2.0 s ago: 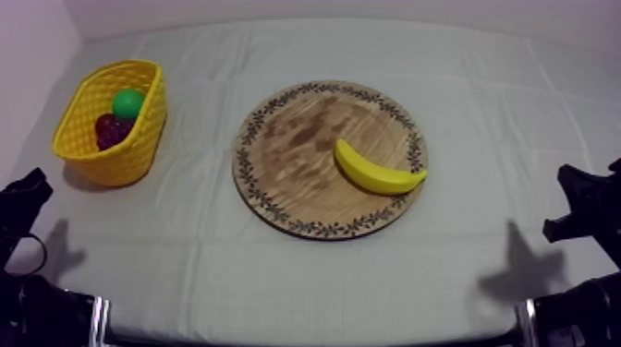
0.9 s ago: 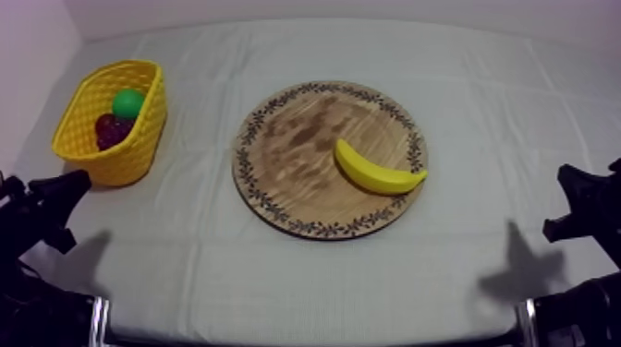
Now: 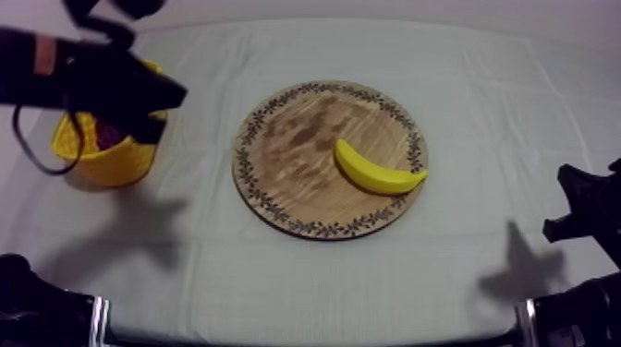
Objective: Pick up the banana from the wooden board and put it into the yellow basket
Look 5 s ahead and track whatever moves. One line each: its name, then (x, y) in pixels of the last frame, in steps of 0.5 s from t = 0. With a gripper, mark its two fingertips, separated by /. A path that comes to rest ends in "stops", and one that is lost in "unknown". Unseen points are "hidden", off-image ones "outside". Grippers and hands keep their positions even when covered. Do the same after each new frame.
yellow banana: (376, 173) (376, 173) (376, 173) (376, 173) (376, 173) (376, 173) (376, 173) (376, 173) (372, 169) (379, 151) (405, 128)
robot's left gripper: (177, 104)/(177, 104) (286, 80)/(286, 80) (356, 105)/(356, 105) (377, 121)/(377, 121) (378, 110)/(374, 146) (371, 97)/(365, 165) (368, 132)/(361, 192) (366, 135)/(361, 190) (366, 153)/(361, 181) (367, 147)/(365, 170) (395, 118)/(393, 146)

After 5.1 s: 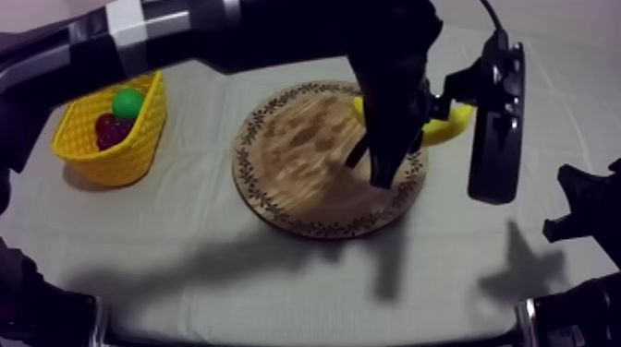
yellow banana: (411, 123) (323, 88) (234, 54) (152, 48) (103, 68) (93, 87) (109, 117) (109, 132) stops
robot's left gripper: (395, 114)/(394, 143) (353, 63)/(365, 87) (239, 34)/(259, 43) (147, 50)/(166, 51) (88, 69)/(106, 67) (91, 84)/(108, 82) (105, 118)/(126, 116) (86, 108)/(133, 103) (66, 82)/(93, 77) (46, 114)/(49, 113) (48, 171)/(48, 170)

